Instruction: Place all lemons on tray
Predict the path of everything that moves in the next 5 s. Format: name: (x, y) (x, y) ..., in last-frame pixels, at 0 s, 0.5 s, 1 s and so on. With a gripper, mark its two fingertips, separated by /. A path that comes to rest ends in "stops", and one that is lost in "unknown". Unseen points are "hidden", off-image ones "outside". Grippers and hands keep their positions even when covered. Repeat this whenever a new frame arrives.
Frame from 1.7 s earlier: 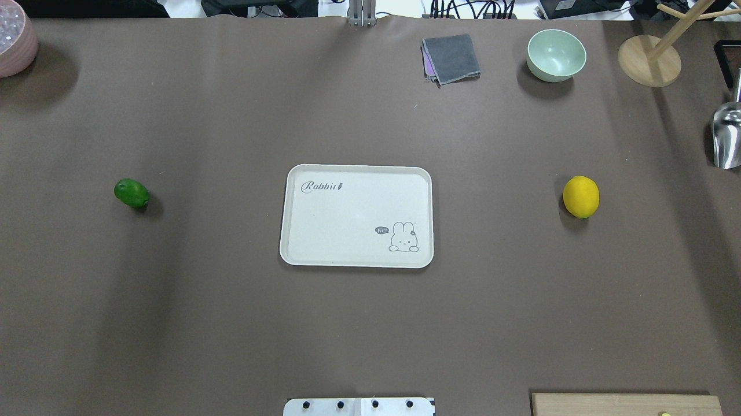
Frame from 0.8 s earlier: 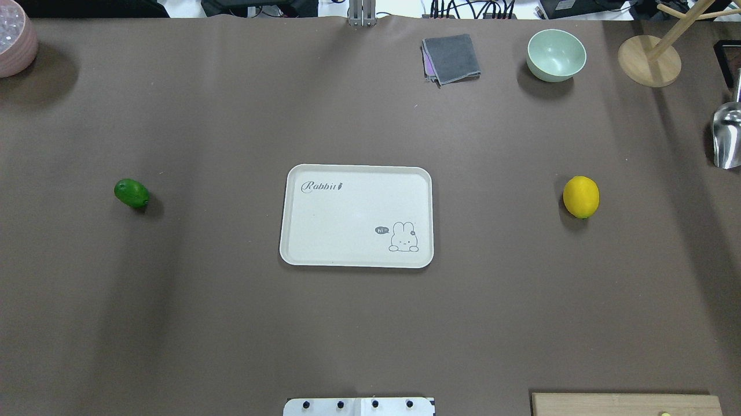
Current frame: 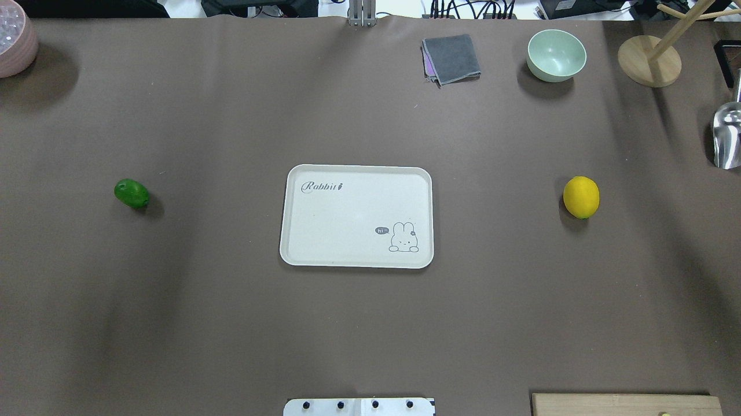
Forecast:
green lemon: (132, 193) (132, 193) (132, 193) (132, 193) (132, 193) (132, 193) (128, 192) (109, 179) (62, 138) (34, 104) (73, 98)
yellow lemon: (581, 196) (581, 196) (581, 196) (581, 196) (581, 196) (582, 197) (580, 193) (554, 186) (474, 186) (401, 205) (397, 206)
robot's left gripper: outside outside (43, 153)/(92, 142) (93, 164)/(138, 151) (103, 185)/(145, 169) (109, 201)/(148, 184) (120, 206)/(148, 194) (107, 193)/(131, 184) (47, 145)/(74, 136) (20, 112)/(49, 104) (55, 101)/(83, 94)
robot's right gripper: outside (630, 163)/(677, 165) (596, 186)/(640, 184) (575, 194)/(617, 194) (566, 200)/(607, 199) (564, 204)/(605, 203) (567, 204)/(596, 203) (549, 185)/(576, 186) (454, 191)/(482, 193) (384, 210)/(412, 214) (378, 211)/(415, 217)

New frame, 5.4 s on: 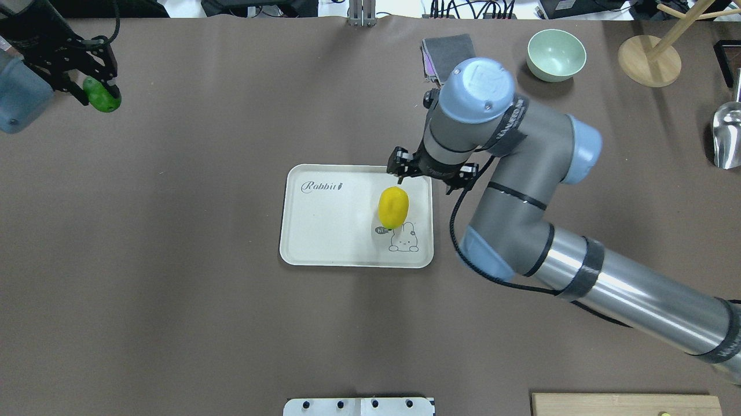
green lemon: (101, 94) (161, 111) (229, 129) (274, 138) (303, 166) (317, 187) (321, 194) stops
robot's left gripper: (93, 105)/(120, 98) (155, 122)/(181, 115) (224, 135)/(250, 129) (267, 149)/(291, 143) (297, 176)/(320, 170) (310, 199)/(332, 194) (302, 200)/(342, 192) (214, 182)/(259, 176) (76, 175)/(124, 176) outside/(27, 182) outside
robot's right gripper: (404, 181)/(447, 190) (587, 121)/(640, 129) outside outside outside stops

